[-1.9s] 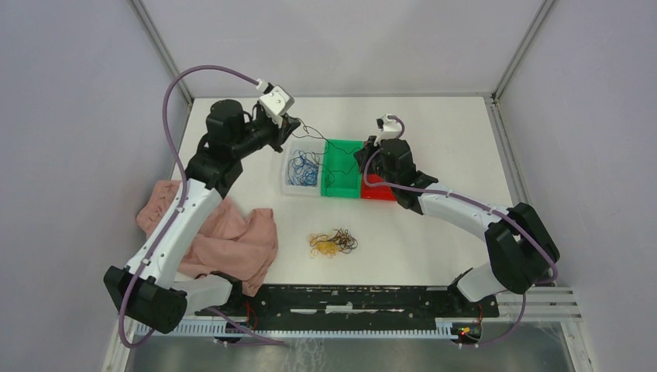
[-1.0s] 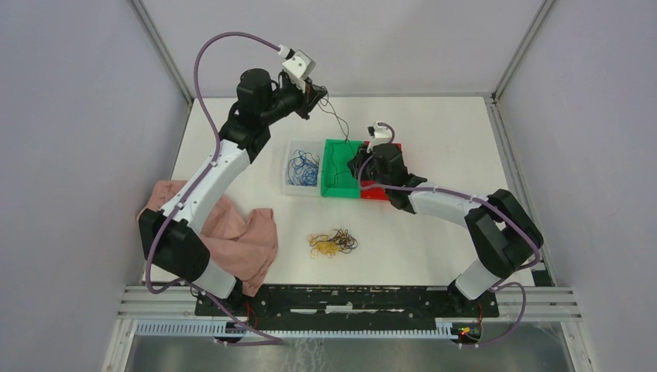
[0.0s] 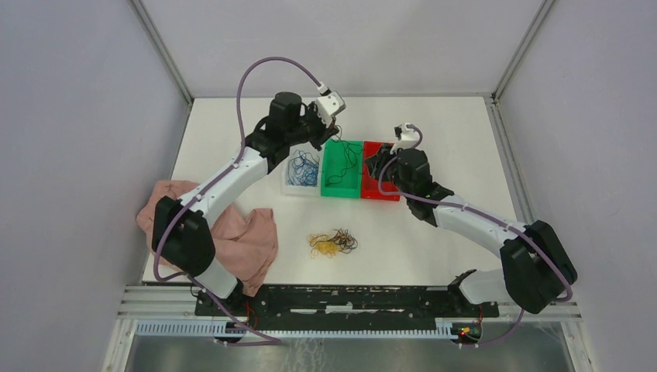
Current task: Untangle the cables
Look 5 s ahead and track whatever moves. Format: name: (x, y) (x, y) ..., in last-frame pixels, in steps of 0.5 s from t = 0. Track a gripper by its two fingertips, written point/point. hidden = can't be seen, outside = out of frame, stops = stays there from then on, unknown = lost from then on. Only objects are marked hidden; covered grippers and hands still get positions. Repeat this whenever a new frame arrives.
dark brown cable: (342, 240) (342, 240) (342, 240) (342, 240) (342, 240) (342, 240) (342, 240) (342, 240) (342, 240) (343, 241) (331, 231)
dark brown cable: (345, 242) (345, 242) (345, 242) (345, 242) (345, 242) (345, 242) (345, 242) (345, 242) (345, 242) (345, 243) (332, 233)
yellow cable: (325, 246) (325, 246) (325, 246) (325, 246) (325, 246) (325, 246) (325, 246) (325, 246) (325, 246) (329, 237) (319, 221)
robot's left gripper: (338, 130)/(338, 130) (336, 148)/(336, 148) (341, 155)/(341, 155) (343, 157)/(343, 157) (335, 154)/(340, 168) (341, 138)/(347, 153) (343, 151)/(348, 164) (322, 153)/(330, 176) (295, 186)/(304, 205) (295, 186)/(303, 202) (303, 196)/(307, 207)
robot's right gripper: (367, 159)/(373, 159) (379, 155)/(385, 156) (388, 155)/(393, 156) (392, 159)/(396, 160) (395, 160)/(398, 160) (397, 158)/(400, 159) (398, 162)/(401, 162) (357, 195)/(367, 192) (332, 243)/(337, 230) (334, 228)/(334, 228) (328, 213)/(328, 213)

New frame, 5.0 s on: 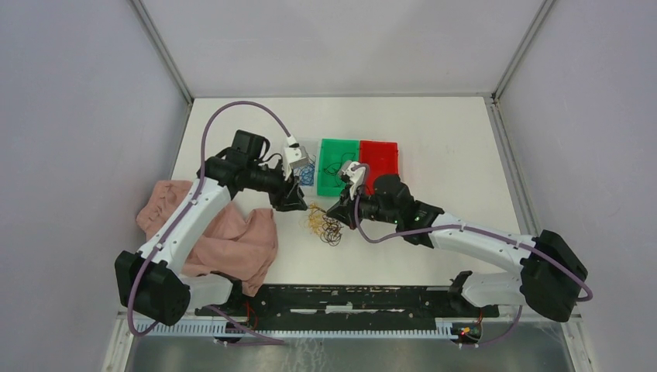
dark brown cable: (331, 230) (319, 233) (324, 227) (326, 227) (319, 231) (315, 231) (315, 228) (312, 226) (314, 224) (304, 223) (301, 213)
dark brown cable: (332, 232) (320, 235) (325, 230) (327, 230) (320, 233) (316, 233) (316, 231) (313, 230) (315, 227) (306, 231) (300, 234)
yellow cable: (318, 220) (306, 228) (311, 223) (313, 221) (306, 226) (301, 228) (300, 225) (300, 221) (300, 219) (294, 216) (292, 209)
robot's left gripper: (304, 197)/(307, 207) (309, 211)/(310, 217) (307, 221)/(307, 221) (303, 217)/(303, 218) (312, 210)/(312, 215) (309, 210)/(309, 210) (309, 204)/(310, 209) (309, 199)/(309, 199) (316, 193)/(316, 193) (320, 183)/(320, 183) (322, 169)/(322, 169)
robot's right gripper: (327, 213)/(327, 213) (316, 217)/(316, 217) (322, 208)/(322, 208) (331, 207)/(331, 207) (312, 210)/(312, 210) (310, 209)/(310, 209) (308, 209)/(308, 209) (310, 215)/(313, 209) (304, 204)/(305, 200) (300, 211)/(298, 207) (290, 217)/(290, 212)

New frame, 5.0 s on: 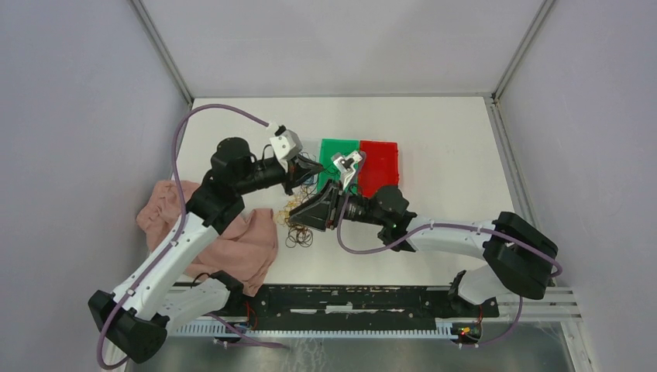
dark brown cable: (301, 213) (305, 180) (309, 148) (317, 146) (327, 160) (336, 154) (346, 147) (374, 161) (379, 169) (379, 176) (378, 178)
dark brown cable: (300, 234) (309, 241) (318, 248) stops
yellow cable: (292, 209) (296, 223) (300, 238) (302, 244) stops
robot's left gripper: (323, 166)/(323, 166) (323, 135)/(323, 135) (316, 112)/(316, 112) (313, 110)/(313, 110) (317, 141)/(317, 141) (316, 147)/(316, 147) (299, 144)/(303, 155) (297, 150)/(305, 172) (298, 154)/(307, 182) (298, 156)/(307, 185) (299, 170)/(307, 197)
robot's right gripper: (289, 219)/(289, 214) (292, 238)/(294, 230) (310, 249)/(317, 242) (317, 240)/(329, 225) (320, 205)/(334, 182) (318, 186)/(319, 185) (354, 167)/(354, 167) (383, 157)/(383, 157) (396, 167)/(396, 167) (385, 168)/(397, 167) (337, 212)/(350, 202)

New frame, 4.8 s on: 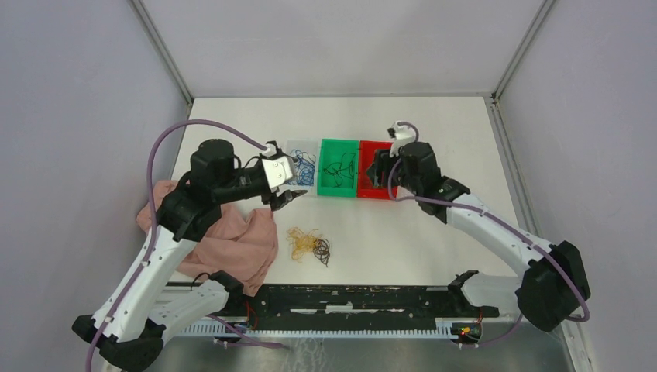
dark brown cable: (321, 251) (321, 251) (323, 250) (323, 248) (321, 246) (316, 243) (311, 217) (308, 222) (309, 218) (314, 214) (318, 207)
yellow cable: (302, 244) (302, 244) (302, 244) (302, 244) (300, 243) (298, 242) (319, 232) (310, 241) (309, 240) (321, 237) (321, 226)
robot's left gripper: (299, 162)/(307, 190) (299, 171)/(306, 197) (298, 173)/(305, 199) (301, 190)/(306, 215) (302, 192)/(306, 216) (302, 192)/(306, 216) (304, 201)/(308, 224) (307, 204)/(310, 219) (308, 215)/(310, 222) (315, 214)/(315, 214) (318, 205)/(318, 205)
robot's right gripper: (367, 172)/(381, 168) (323, 257)/(332, 245) (328, 239)/(328, 239) (325, 209)/(327, 207) (333, 252)/(341, 244) (325, 243)/(326, 243) (316, 218)/(316, 218) (315, 219)/(315, 219) (314, 217)/(314, 217) (314, 221)/(319, 211) (337, 216)/(351, 196)

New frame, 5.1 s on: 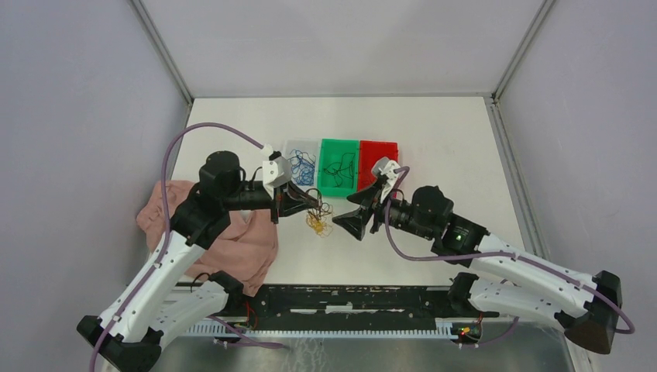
dark brown cable: (318, 204) (315, 198) (318, 192) (322, 184) (318, 165) (306, 156) (297, 151) (299, 155) (308, 161) (290, 107) (267, 105)
yellow cable: (319, 222) (319, 223) (333, 228) (352, 240) (358, 250) (333, 232) (308, 218) (307, 219) (334, 233) (348, 244) (356, 250)
robot's left gripper: (319, 203)/(319, 203) (319, 200)/(319, 200) (318, 183)/(318, 183) (317, 165)/(317, 165) (300, 111)/(300, 111) (281, 86)/(281, 86) (296, 110)/(296, 110) (295, 112)/(295, 112) (291, 113)/(291, 113) (272, 87)/(272, 87) (190, 28)/(190, 28)
robot's right gripper: (332, 218)/(346, 198) (304, 212)/(313, 195) (308, 220)/(315, 211) (328, 230)/(333, 225) (340, 239)/(347, 233) (341, 238)/(354, 228) (328, 215)/(341, 201) (315, 216)/(327, 204) (327, 208)/(327, 207) (353, 223)/(353, 223) (363, 231)/(366, 229)

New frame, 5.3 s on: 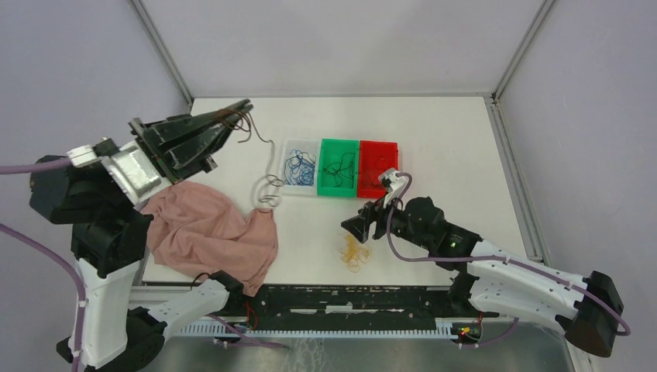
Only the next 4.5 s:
dark brown cable: (261, 160) (288, 168) (304, 187) (297, 189) (314, 177) (343, 162) (377, 153) (381, 159) stops
robot's left gripper: (254, 98)/(254, 98) (292, 138)/(292, 138) (291, 143)/(291, 143) (293, 143)/(293, 143) (302, 147)/(302, 147) (343, 136)/(343, 136) (382, 123)/(382, 123) (384, 136)/(384, 136) stops
robot's right gripper: (342, 223)/(358, 212) (313, 192)/(325, 177) (295, 193)/(304, 178) (300, 209)/(306, 195) (313, 204)/(323, 191) (381, 172)/(406, 172) (410, 171)/(435, 176) (422, 172)/(447, 178) stops

